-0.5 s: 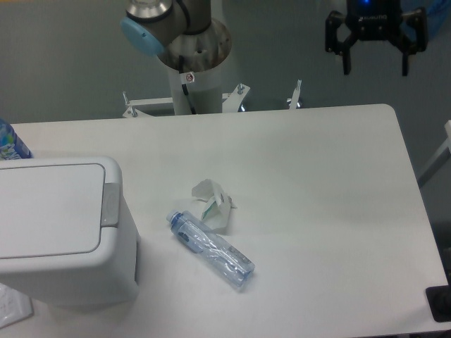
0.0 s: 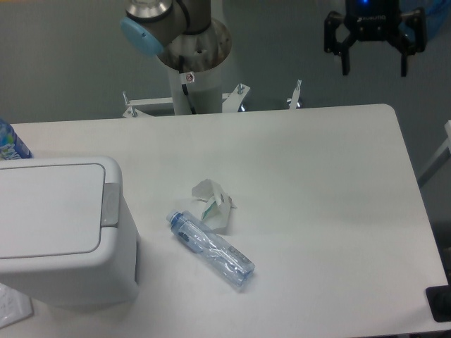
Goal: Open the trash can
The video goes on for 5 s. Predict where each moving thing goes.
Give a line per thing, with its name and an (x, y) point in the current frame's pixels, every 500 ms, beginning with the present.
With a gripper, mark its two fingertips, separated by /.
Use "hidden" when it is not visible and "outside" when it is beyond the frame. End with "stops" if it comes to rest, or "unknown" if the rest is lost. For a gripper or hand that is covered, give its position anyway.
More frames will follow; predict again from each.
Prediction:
white trash can lid: (48, 210) (48, 210) (48, 210) (48, 210) (48, 210) (48, 210) (48, 210) (46, 209) (35, 199) hidden hidden
gripper: (405, 71)/(350, 71) (398, 75)/(344, 75) (366, 92)/(311, 95) (314, 127)/(259, 133) (247, 169)/(193, 174) (210, 185)/(156, 187) (180, 209)/(124, 208) (174, 211)/(120, 210) (174, 213)/(119, 212) (173, 212)/(117, 210) (228, 203)/(169, 203)

